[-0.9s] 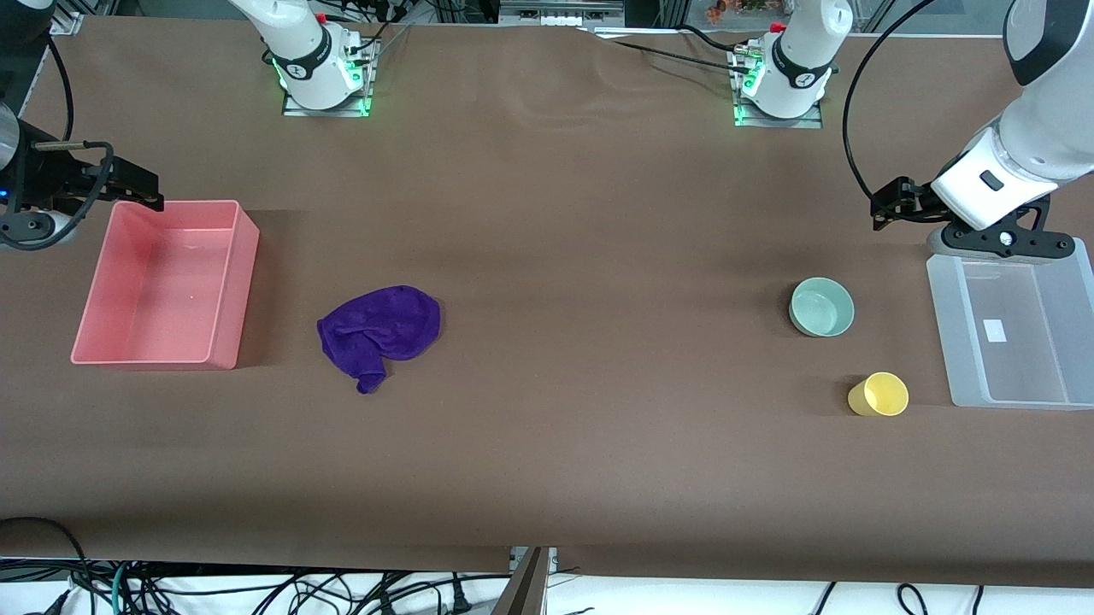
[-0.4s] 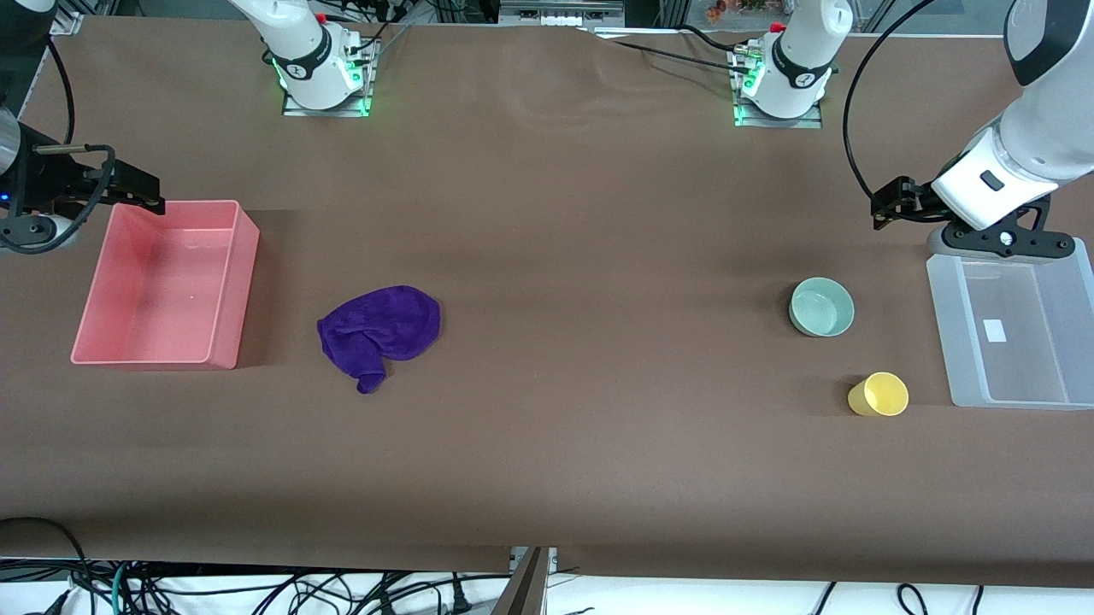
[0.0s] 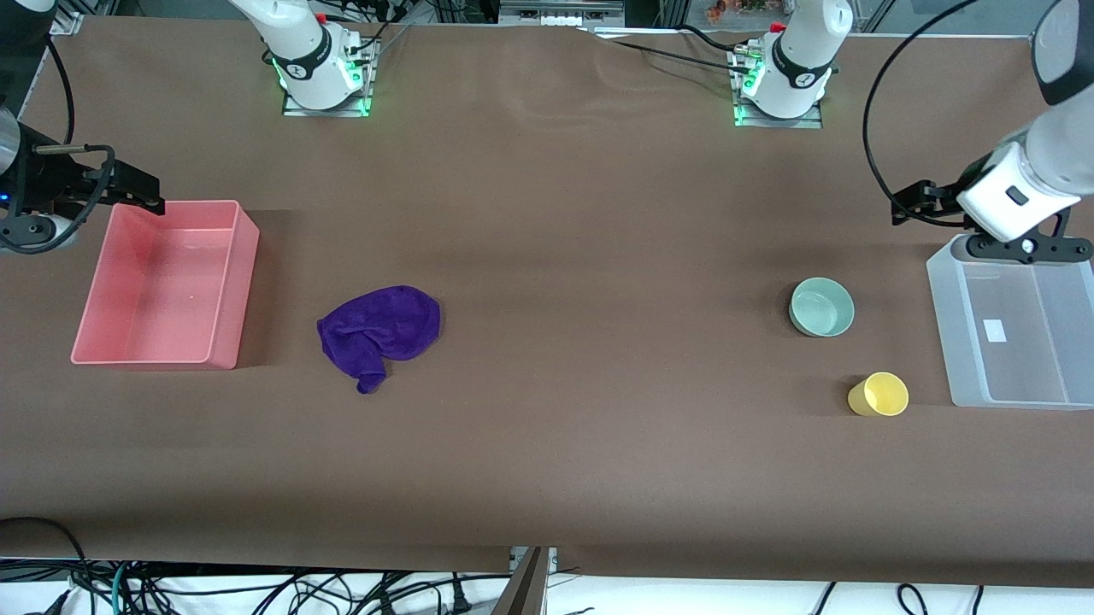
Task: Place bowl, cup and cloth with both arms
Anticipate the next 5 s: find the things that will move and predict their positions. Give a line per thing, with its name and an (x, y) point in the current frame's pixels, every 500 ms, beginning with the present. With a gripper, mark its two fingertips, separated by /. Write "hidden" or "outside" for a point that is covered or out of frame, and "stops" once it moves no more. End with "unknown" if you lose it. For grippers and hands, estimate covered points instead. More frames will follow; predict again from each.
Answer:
purple cloth: (380, 331) (380, 331) (380, 331) (380, 331) (380, 333) (378, 339) (300, 324) (131, 272) (120, 262) (165, 278) (180, 284)
green bowl: (822, 307) (822, 307) (822, 307) (816, 307) (838, 299) (935, 269) (1024, 277) (1000, 311) stops
robot's left gripper: (896, 219)/(961, 222) (862, 274)/(914, 275) (821, 300)/(860, 300) (828, 306)/(836, 306) (851, 303)/(853, 303) (968, 274)/(971, 275) (1049, 290)/(1051, 290) (1022, 318)/(1028, 321) (1051, 316)/outside (935, 349)/(986, 368) (892, 386)/(933, 397)
robot's right gripper: (87, 215)/(159, 208) (108, 231)/(177, 223) (210, 303)/(265, 295) (304, 335)/(349, 323) (331, 346)/(364, 337) (342, 346)/(345, 345) (271, 313)/(275, 312) (89, 264)/(94, 262) (90, 254)/(93, 253) (90, 256)/(116, 245) (49, 267)/(110, 243)

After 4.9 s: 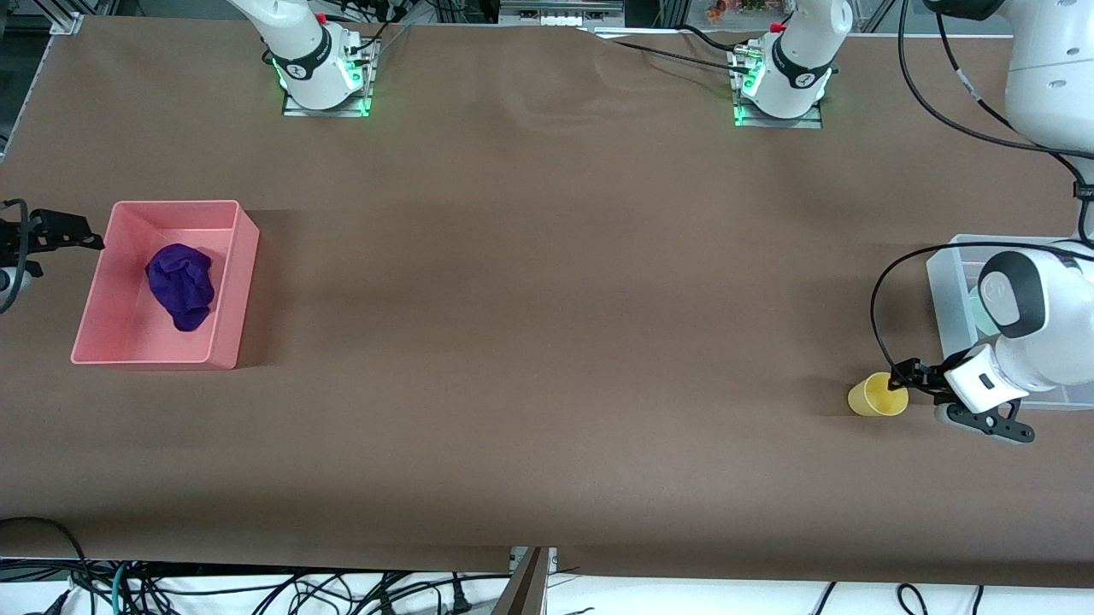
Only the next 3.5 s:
yellow cup: (879, 395) (879, 395) (927, 356) (986, 309) (1020, 304) (1019, 312) (1009, 318) (1009, 318)
robot's left gripper: (891, 384)/(935, 397) (888, 390)/(902, 391) (898, 382)/(899, 383) (995, 314)/(997, 314) (1059, 299)/(1061, 300) (1038, 310)/(1051, 313) (1031, 301)/(1082, 317) (949, 271)/(1011, 288)
robot's right gripper: (43, 269)/(100, 244) (94, 259)/(163, 231) (72, 256)/(146, 240) (38, 235)/(118, 221) stops

